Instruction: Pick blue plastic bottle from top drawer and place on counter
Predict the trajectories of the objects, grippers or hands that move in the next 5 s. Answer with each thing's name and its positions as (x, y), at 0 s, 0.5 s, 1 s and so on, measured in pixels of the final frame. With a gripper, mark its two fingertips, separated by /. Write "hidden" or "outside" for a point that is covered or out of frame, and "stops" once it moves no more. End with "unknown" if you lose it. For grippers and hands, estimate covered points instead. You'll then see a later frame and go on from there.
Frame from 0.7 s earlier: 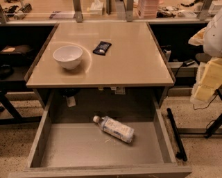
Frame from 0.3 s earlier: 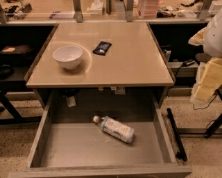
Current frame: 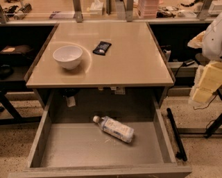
robot gripper with yellow fingers: (188, 45)/(194, 105) (176, 69)/(178, 124) (163, 91)/(165, 141) (155, 105)/(158, 152) (148, 108)/(149, 153) (138, 113)/(136, 155) (130, 114)/(125, 155) (125, 118)/(120, 148) (123, 121)/(119, 143) (122, 123)/(119, 140) (123, 122)/(121, 139)

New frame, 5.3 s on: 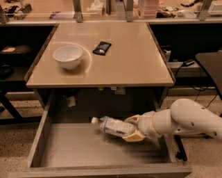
clear plastic bottle with blue and white label: (115, 127) (122, 113) (129, 98) (128, 80) (120, 65) (117, 57) (120, 52) (122, 47) (122, 50) (122, 52) (123, 53)
robot gripper with yellow fingers: (125, 121)/(122, 138) (132, 105)/(131, 125) (140, 89)/(139, 111) (140, 70)/(139, 93) (131, 56)/(131, 78) (128, 48)/(128, 69) (130, 45)/(129, 63) (132, 41)/(130, 57) (131, 43)/(130, 58) (132, 45)/(131, 60) (133, 46)/(131, 61)

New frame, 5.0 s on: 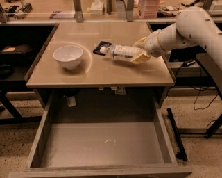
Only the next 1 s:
robot gripper with yellow fingers: (133, 46)/(131, 61) (133, 44)/(131, 63) (136, 38)/(131, 70)

